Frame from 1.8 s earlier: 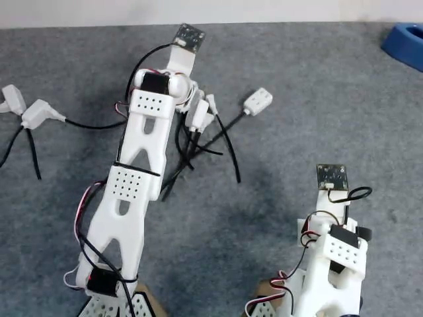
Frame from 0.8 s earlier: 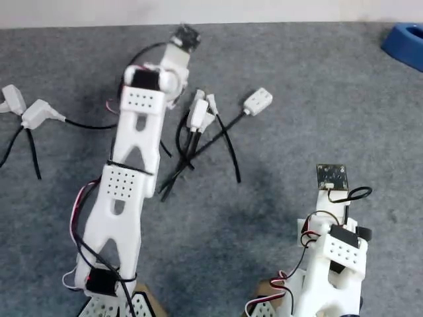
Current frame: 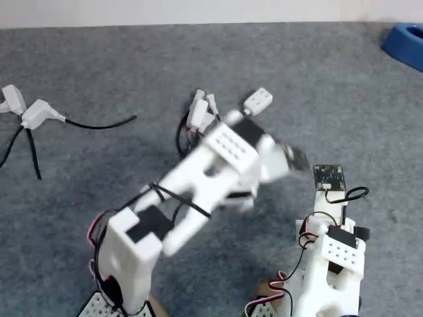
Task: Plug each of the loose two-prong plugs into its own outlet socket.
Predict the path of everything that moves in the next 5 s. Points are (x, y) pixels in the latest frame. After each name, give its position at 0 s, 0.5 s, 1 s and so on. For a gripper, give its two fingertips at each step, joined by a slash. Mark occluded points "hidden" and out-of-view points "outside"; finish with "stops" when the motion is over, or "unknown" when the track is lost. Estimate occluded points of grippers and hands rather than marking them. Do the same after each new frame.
white outlet socket with curved black cord: (211, 199) (201, 223) (197, 219) (195, 221) (195, 221) (198, 224) (200, 225) stops
left gripper: (218, 186)/(221, 207) (210, 208)/(213, 237) (200, 205)/(209, 227) (194, 174)/(201, 196) (194, 173)/(201, 195) (191, 174)/(196, 191) (188, 177)/(192, 192) (194, 193)/(197, 206) (194, 197)/(197, 208) (188, 188)/(191, 199) (197, 189)/(200, 201)

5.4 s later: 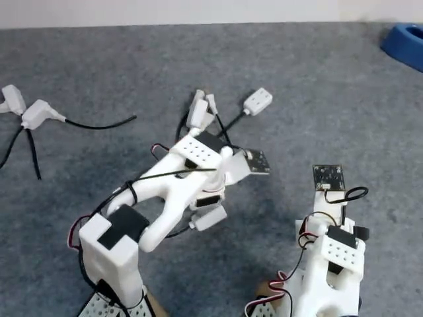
white outlet socket with curved black cord: (198, 222) (202, 213) (204, 206) (197, 209) (192, 205) (186, 205) (186, 205) (183, 200) (180, 183) (178, 173) (180, 169)
left gripper: (195, 203)/(198, 215) (203, 200)/(207, 214) (208, 199)/(212, 214) (200, 205)/(204, 218) (187, 199)/(191, 211) (159, 189)/(164, 200) (164, 189)/(168, 201) (180, 199)/(184, 211) (176, 183)/(181, 195) (159, 166)/(164, 177) (148, 151)/(155, 162)

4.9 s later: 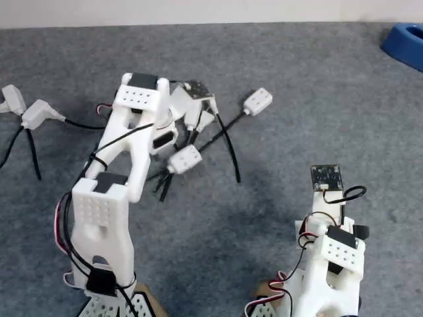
white outlet socket with curved black cord: (176, 164) (196, 190) (196, 178) (185, 174) (178, 172) (177, 161) (190, 168) (200, 217) (202, 223) (204, 220) (213, 229)
left gripper: (145, 153)/(151, 163) (161, 146)/(168, 157) (203, 194)/(208, 207) (185, 176)/(194, 193) (173, 162)/(187, 183) (177, 155)/(188, 178) (191, 172)/(197, 197) (208, 217)/(209, 241) (209, 218)/(209, 237) (210, 214)/(210, 232) (220, 222)/(219, 241)
right gripper: (309, 232)/(320, 232) (309, 232)/(320, 232) (309, 232)/(320, 232) (309, 232)/(320, 232) (309, 232)/(320, 232) (309, 232)/(320, 232) (309, 232)/(320, 232) (333, 238)/(343, 241) (379, 226)/(388, 232) (392, 221)/(401, 228) (393, 221)/(402, 228)

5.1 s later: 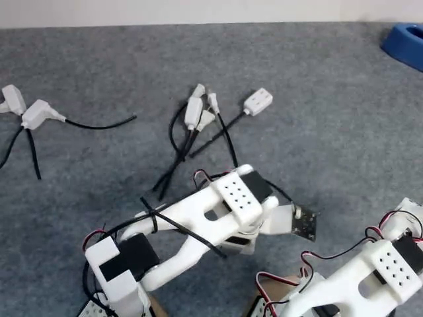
white outlet socket with curved black cord: (215, 232) (212, 228) (210, 225) (207, 222) (207, 225) (207, 225) (207, 225) (209, 226) (210, 234) (210, 234) (206, 233)
left gripper: (222, 225)/(221, 243) (217, 216)/(220, 235) (212, 208)/(219, 227) (207, 199)/(218, 219) (188, 172)/(190, 184) (200, 197)/(202, 211) (193, 213)/(194, 225) (196, 208)/(197, 220) (205, 203)/(206, 215) (196, 225)/(197, 237) (202, 231)/(201, 244)
right gripper: (393, 221)/(402, 228) (394, 221)/(402, 229) (394, 222)/(403, 230) (395, 223)/(403, 230) (395, 223)/(403, 230) (393, 224)/(402, 231) (391, 225)/(400, 232) (391, 225)/(400, 232) (390, 225)/(399, 233) (386, 227)/(395, 234) (385, 226)/(393, 233)

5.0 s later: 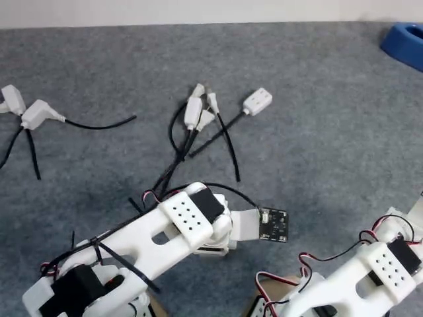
white outlet socket with curved black cord: (206, 233) (208, 232) (210, 221) (214, 215) (219, 201) (221, 185) stops
left gripper: (202, 231)/(201, 244) (204, 228)/(204, 241) (206, 212)/(206, 225) (204, 206)/(206, 218) (205, 202)/(206, 214) (201, 175)/(203, 187) (200, 163)/(203, 175) (164, 149)/(170, 159) (121, 137)/(130, 144) (121, 124)/(130, 130) (123, 144)/(133, 148)
right gripper: (385, 226)/(393, 233) (385, 226)/(393, 233) (385, 226)/(393, 233) (384, 226)/(393, 233) (382, 227)/(391, 234) (382, 227)/(391, 234) (382, 227)/(391, 234) (350, 189)/(361, 192) (307, 141)/(323, 138) (268, 138)/(287, 131) (219, 126)/(236, 117)

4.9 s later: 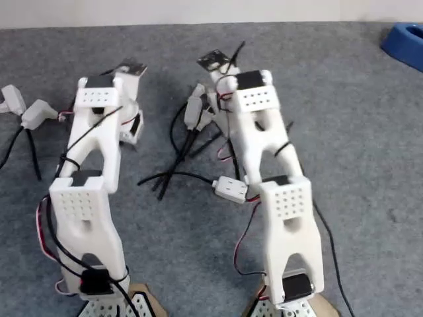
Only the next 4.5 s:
right gripper: (221, 127)/(238, 118) (210, 120)/(227, 112) (205, 115)/(222, 107) (204, 114)/(221, 106) (207, 113)/(222, 107) (211, 113)/(224, 107) (219, 114)/(231, 109) (215, 116)/(229, 110) (208, 117)/(225, 110) (214, 119)/(228, 112)

